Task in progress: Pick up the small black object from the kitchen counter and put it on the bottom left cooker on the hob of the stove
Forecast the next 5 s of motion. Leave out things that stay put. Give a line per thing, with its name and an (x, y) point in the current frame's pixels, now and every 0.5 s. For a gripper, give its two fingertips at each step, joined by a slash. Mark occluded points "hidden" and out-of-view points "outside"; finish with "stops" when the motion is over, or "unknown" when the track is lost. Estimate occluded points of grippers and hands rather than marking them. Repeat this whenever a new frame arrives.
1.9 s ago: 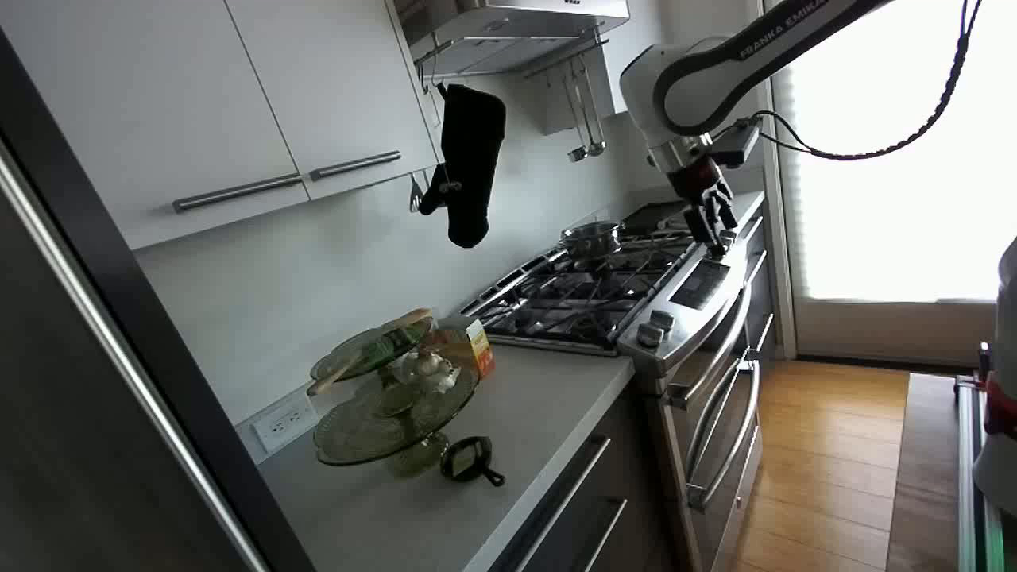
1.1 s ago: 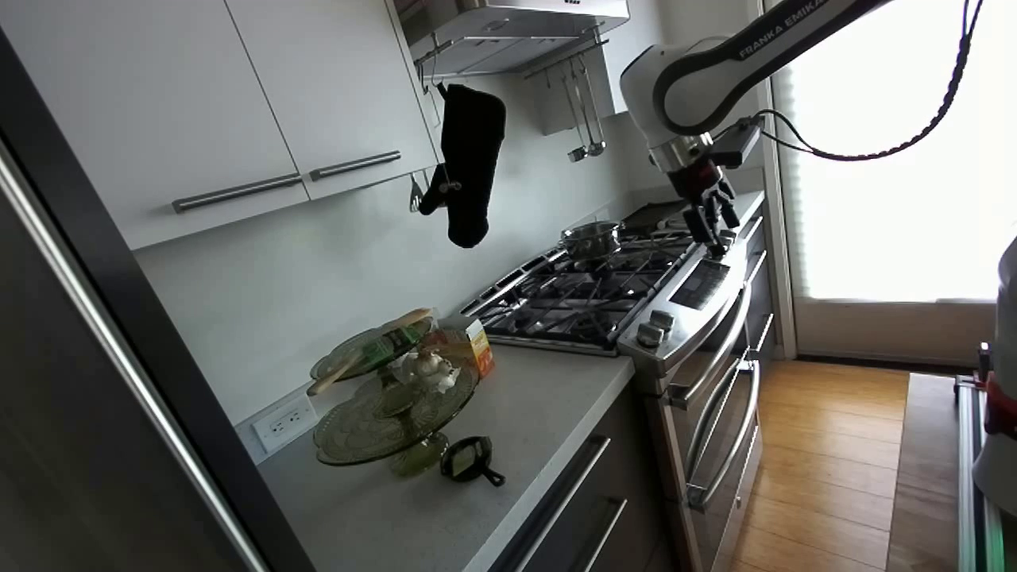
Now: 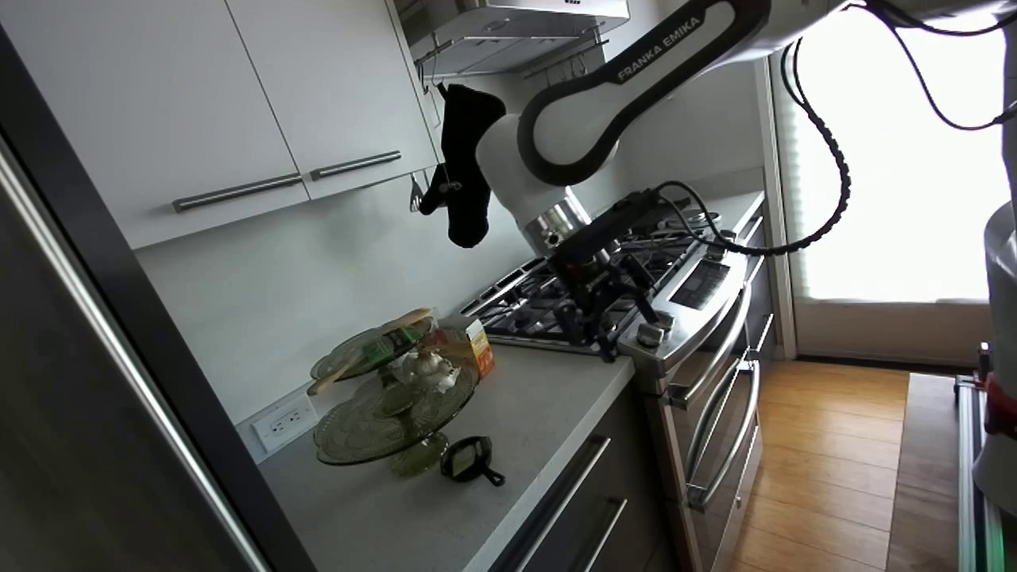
small black skillet: (470, 461) (470, 461) (470, 461) (470, 461) (470, 461) (470, 461) (470, 461) (470, 461) (470, 461) (465, 459) (478, 437)
gripper: (653, 321)/(614, 358) (628, 342)/(587, 381) (606, 363)/(566, 399) (564, 421)/(522, 454) (545, 432)/(505, 465) (542, 431)/(502, 463) (525, 447)/(481, 479) (509, 452)/(468, 480) (491, 471)/(475, 482) (487, 475)/(478, 481) (493, 466)/(484, 471)

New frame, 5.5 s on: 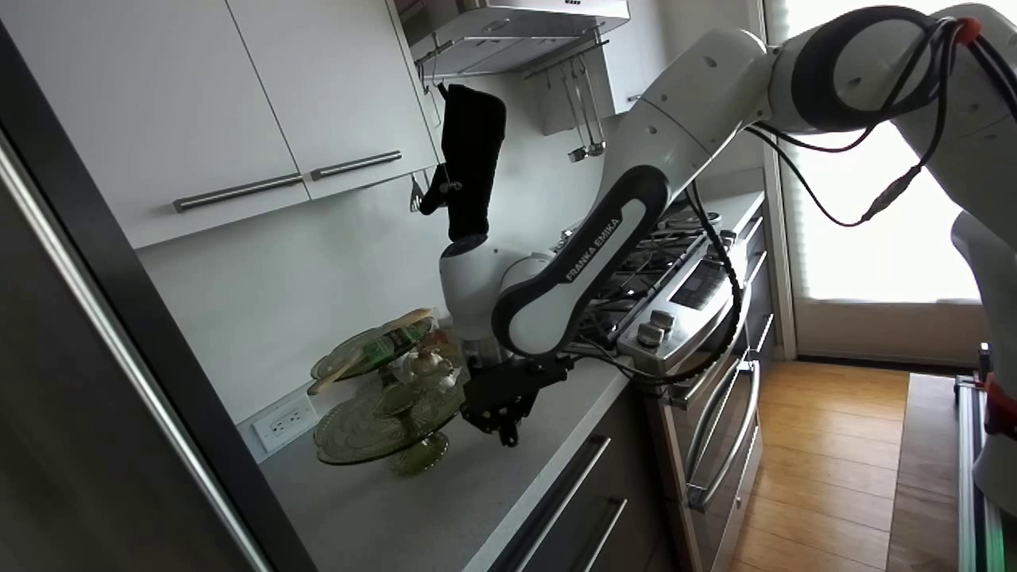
small black skillet: (489, 416) (531, 372) (559, 321) (564, 314) (569, 307) (577, 291) (580, 292) (579, 297) stops
gripper: (511, 436)/(502, 440) (552, 392)/(543, 395) (573, 342)/(565, 345) (573, 348)/(565, 351) (579, 324)/(571, 325) (586, 307)/(578, 308) (588, 312)/(580, 312) stops

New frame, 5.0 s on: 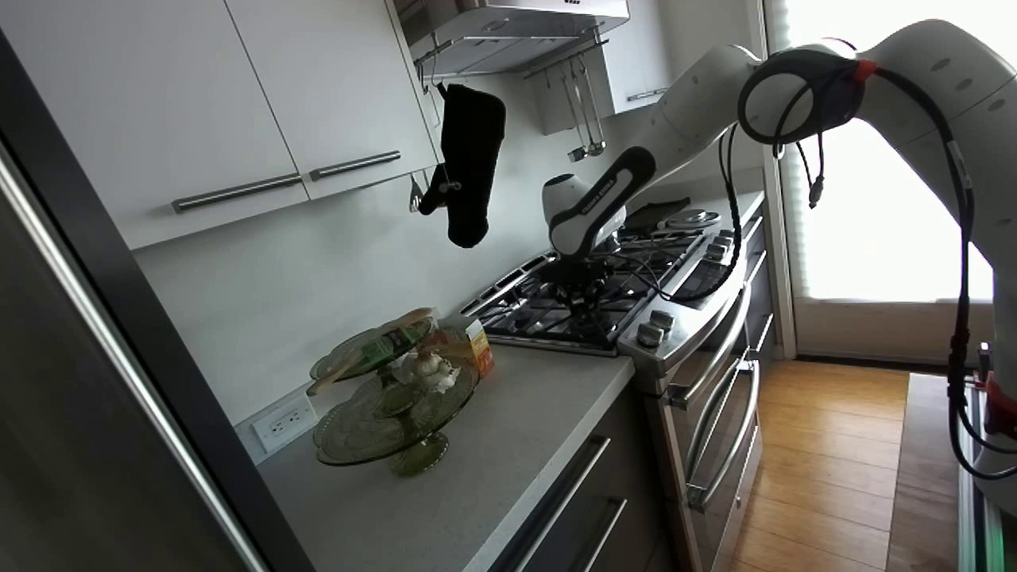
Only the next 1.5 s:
gripper: (587, 315)/(574, 315) (591, 306)/(559, 309) (587, 286)/(551, 291) (613, 265)/(579, 277)

